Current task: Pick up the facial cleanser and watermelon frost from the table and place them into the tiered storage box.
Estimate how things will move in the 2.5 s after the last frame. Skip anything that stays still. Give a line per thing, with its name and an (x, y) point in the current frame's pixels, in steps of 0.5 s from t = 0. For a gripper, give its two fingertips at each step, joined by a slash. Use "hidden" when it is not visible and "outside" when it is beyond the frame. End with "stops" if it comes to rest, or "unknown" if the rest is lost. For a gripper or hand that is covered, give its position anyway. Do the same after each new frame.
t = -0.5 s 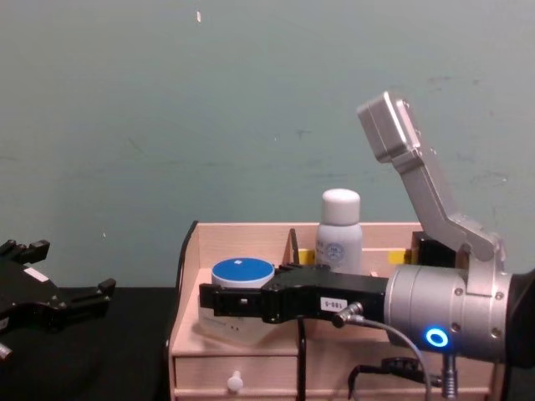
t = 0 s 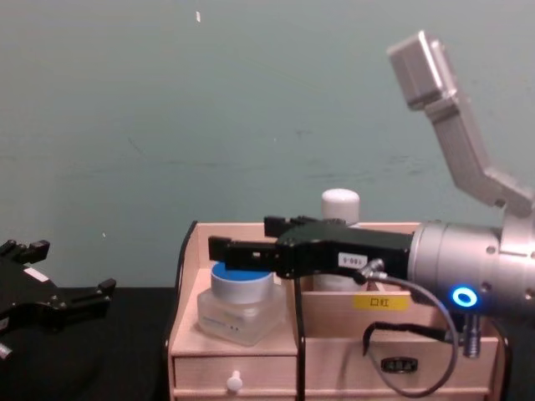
robot's right gripper: (214, 246)/(268, 225) (234, 231)/(290, 205) (399, 228)/(451, 202) outside (495, 200)/outside (436, 194)/(489, 182)

